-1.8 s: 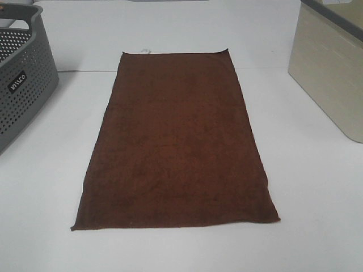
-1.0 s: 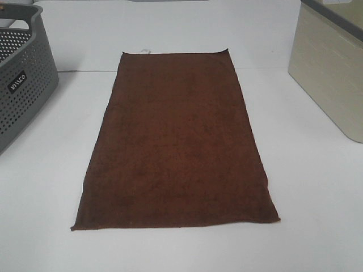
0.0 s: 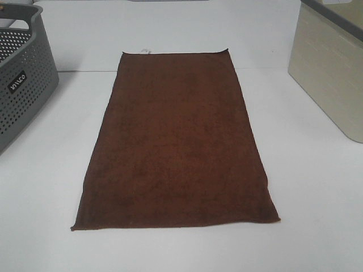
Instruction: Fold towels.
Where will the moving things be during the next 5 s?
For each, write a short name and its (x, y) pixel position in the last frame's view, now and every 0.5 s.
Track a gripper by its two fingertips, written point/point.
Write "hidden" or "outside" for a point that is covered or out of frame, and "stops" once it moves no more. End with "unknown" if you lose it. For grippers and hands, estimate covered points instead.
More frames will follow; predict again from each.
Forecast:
left gripper: outside outside outside outside outside outside outside outside (83, 170)/(53, 186) (98, 180)/(84, 189) (107, 186)/(105, 189)
right gripper: outside outside outside outside outside outside outside outside (282, 175)/(326, 184) (262, 181)/(283, 187) (250, 186)/(253, 189)

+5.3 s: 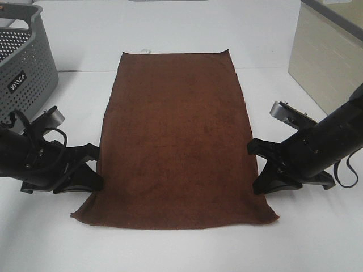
brown towel: (177, 147) (173, 181) (172, 152) (168, 125) (167, 106) (169, 103) stops
left gripper: (103, 182)/(102, 187) (77, 235)/(75, 242) (88, 185)/(86, 190) (98, 118)/(97, 121) (109, 72)/(108, 75) (121, 63)/(112, 70) (129, 63)/(107, 77) (122, 75)/(93, 91) (110, 90)/(77, 108) (120, 104)/(86, 119) (120, 111)/(93, 123)
right gripper: (254, 188)/(257, 191) (275, 230)/(278, 235) (268, 175)/(271, 179) (247, 109)/(250, 112) (230, 68)/(233, 71) (226, 66)/(233, 68) (218, 69)/(240, 72) (219, 77)/(248, 84) (224, 88)/(256, 100) (223, 108)/(254, 119) (222, 116)/(245, 121)

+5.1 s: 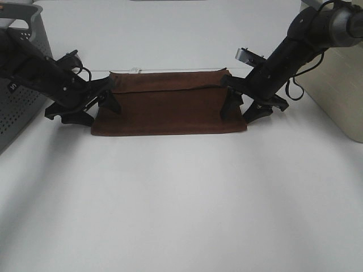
brown towel: (170, 104) (170, 107) (172, 124) (176, 137) (174, 121) (174, 121) (174, 121) (173, 122) (172, 122) (161, 118) (165, 114)
left gripper: (120, 112)/(94, 123) (105, 128)/(102, 130) (97, 141)/(94, 143) (94, 149)/(91, 151) (102, 107)/(99, 109) (109, 110)/(98, 115) (116, 109)/(88, 119) (112, 115)/(97, 120) (108, 120)/(105, 122) (120, 93)/(117, 95) (162, 71)/(158, 73)
right gripper: (222, 117)/(244, 121) (234, 122)/(236, 123) (248, 139)/(251, 140) (258, 150)/(260, 151) (245, 109)/(248, 110) (236, 110)/(249, 114) (226, 102)/(261, 113) (225, 103)/(260, 114) (225, 104)/(260, 115) (227, 90)/(263, 103) (231, 66)/(269, 79)

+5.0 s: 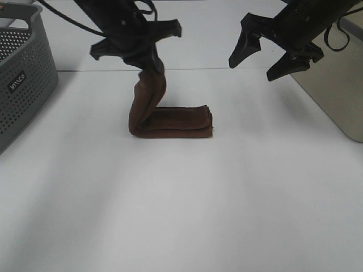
brown towel: (165, 114) (168, 115) (171, 117) (174, 118) stops
left gripper: (162, 71)/(158, 73) (157, 61)/(141, 66) (152, 50)/(124, 59) (147, 40)/(109, 53) (141, 37)/(101, 47) (127, 26)/(84, 29) outside outside outside outside outside
right gripper: (231, 66)/(269, 79) (207, 73)/(240, 90) (184, 80)/(211, 102) (163, 87)/(185, 113) (180, 91)/(205, 113) (217, 67)/(253, 80) (255, 41)/(301, 49) outside outside outside outside

